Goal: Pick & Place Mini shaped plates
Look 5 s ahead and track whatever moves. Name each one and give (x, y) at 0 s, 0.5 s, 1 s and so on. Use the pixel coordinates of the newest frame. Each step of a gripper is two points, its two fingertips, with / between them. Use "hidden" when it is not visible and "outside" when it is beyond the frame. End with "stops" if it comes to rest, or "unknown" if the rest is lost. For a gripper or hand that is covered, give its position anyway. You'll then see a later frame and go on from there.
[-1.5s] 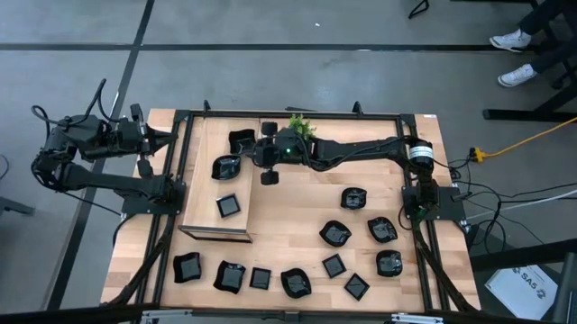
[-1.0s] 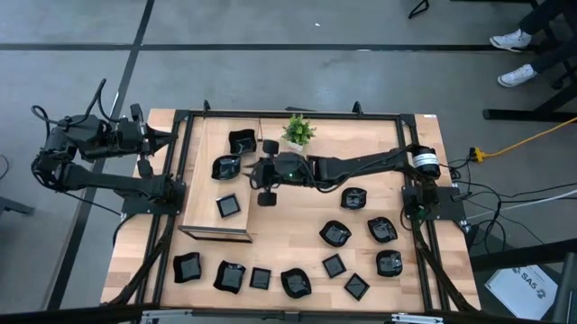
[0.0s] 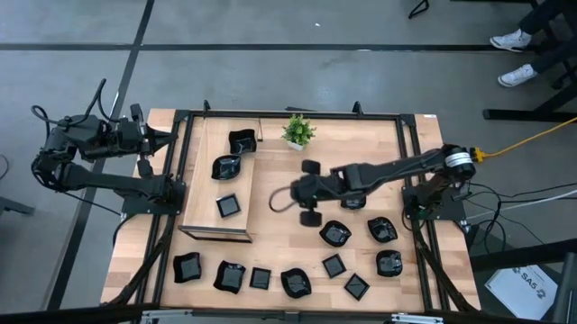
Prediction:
black wavy mini plate: (353, 198) (353, 198) (353, 198) (353, 198) (353, 198) (343, 193) (326, 185) (304, 179) (275, 177) (246, 176) (229, 173)
robot's right gripper: (293, 198)/(293, 192) (319, 222)/(318, 217) (340, 222)/(340, 216) (349, 215)/(350, 210) (352, 212)/(352, 207) (351, 205)/(351, 204) (334, 195)/(334, 195) (301, 189)/(301, 189) (275, 190)/(275, 190) (244, 184)/(244, 184) (235, 184)/(235, 184)

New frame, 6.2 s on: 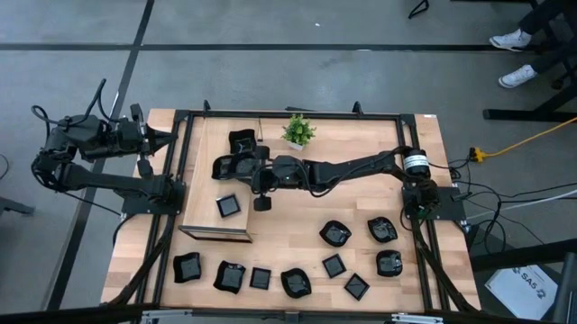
black wavy mini plate: (233, 167) (251, 175) (269, 183) (288, 192) (288, 191) (289, 190) (291, 184) (288, 183) (279, 175) (263, 170) (239, 171)
robot's right gripper: (236, 176)/(236, 175) (249, 185)/(249, 183) (284, 207)/(284, 206) (292, 208)/(291, 199) (291, 207)/(291, 197) (291, 203)/(291, 198) (292, 197)/(292, 196) (288, 194)/(288, 194) (280, 188)/(280, 188) (265, 181)/(265, 181) (249, 186)/(249, 186)

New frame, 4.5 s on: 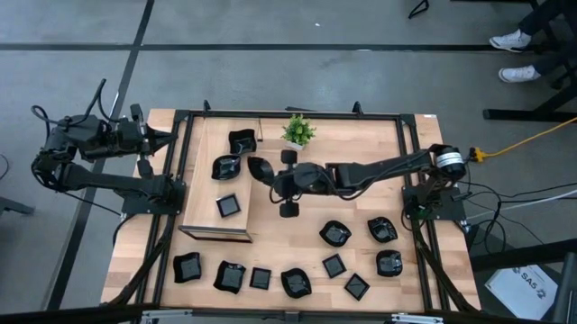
black wavy mini plate: (261, 170) (238, 171) (224, 169) (220, 167) (222, 167) (225, 168) stops
robot's right gripper: (264, 181)/(264, 181) (248, 185)/(248, 185) (234, 181)/(234, 181) (231, 177)/(231, 177) (236, 170)/(236, 170) (242, 174)/(242, 173) (241, 174)/(241, 174) (242, 175)/(240, 172) (244, 166)/(242, 161) (256, 192)/(255, 186) (271, 213)/(271, 208)

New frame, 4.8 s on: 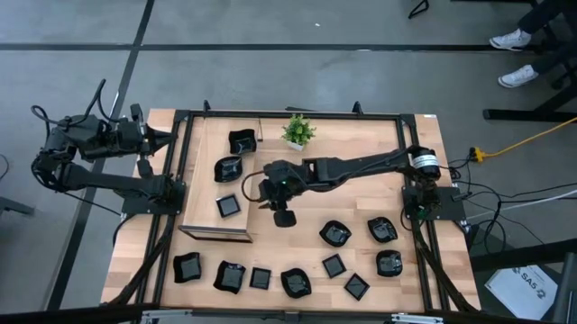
black wavy mini plate: (335, 233) (335, 233) (335, 233) hidden hidden (335, 233) (335, 233) (331, 229) (321, 226) (306, 219) (284, 207)
robot's right gripper: (260, 207)/(259, 202) (287, 222)/(286, 217) (316, 239)/(316, 234) (322, 248)/(321, 243) (328, 246)/(329, 240) (327, 245)/(328, 240) (326, 243)/(327, 238) (326, 239)/(326, 239) (321, 237)/(321, 237) (305, 229)/(305, 229) (288, 220)/(288, 220)

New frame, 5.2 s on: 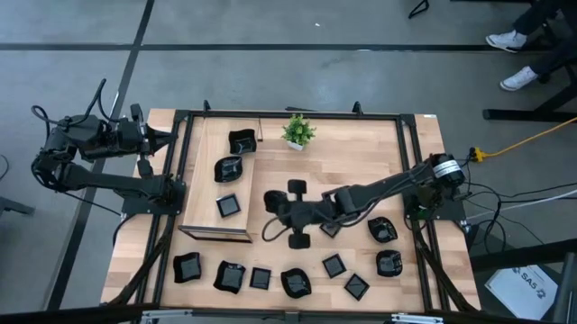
black wavy mini plate: (276, 202) (256, 182) (239, 176) (234, 171) (233, 168) (232, 166) (228, 168) stops
robot's right gripper: (277, 213)/(277, 213) (258, 194)/(258, 194) (243, 190)/(243, 190) (238, 188)/(238, 188) (237, 180)/(237, 180) (238, 177)/(238, 176) (239, 180)/(238, 178) (244, 192)/(242, 185) (264, 216)/(261, 206) (289, 230)/(287, 220) (308, 244)/(308, 234)

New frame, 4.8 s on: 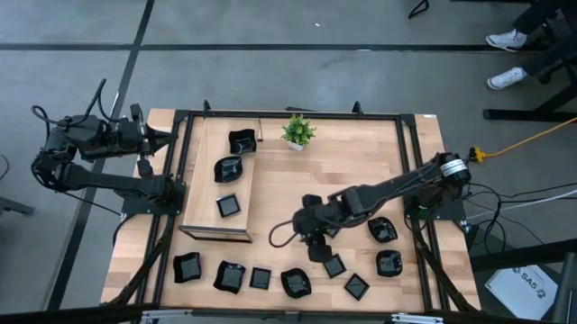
black square mini plate: (331, 226) (331, 226) (331, 226) (331, 226) (328, 226) (324, 226) (320, 227) (313, 218) (303, 211) (289, 213) (276, 215)
robot's right gripper: (301, 242)/(300, 231) (317, 243)/(319, 233) (326, 243)/(329, 234) (325, 238)/(328, 229) (324, 238)/(327, 230) (327, 230)/(327, 229) (319, 231)/(319, 231) (319, 219)/(319, 219) (309, 214)/(309, 214) (294, 214)/(294, 214) (284, 218)/(284, 218)

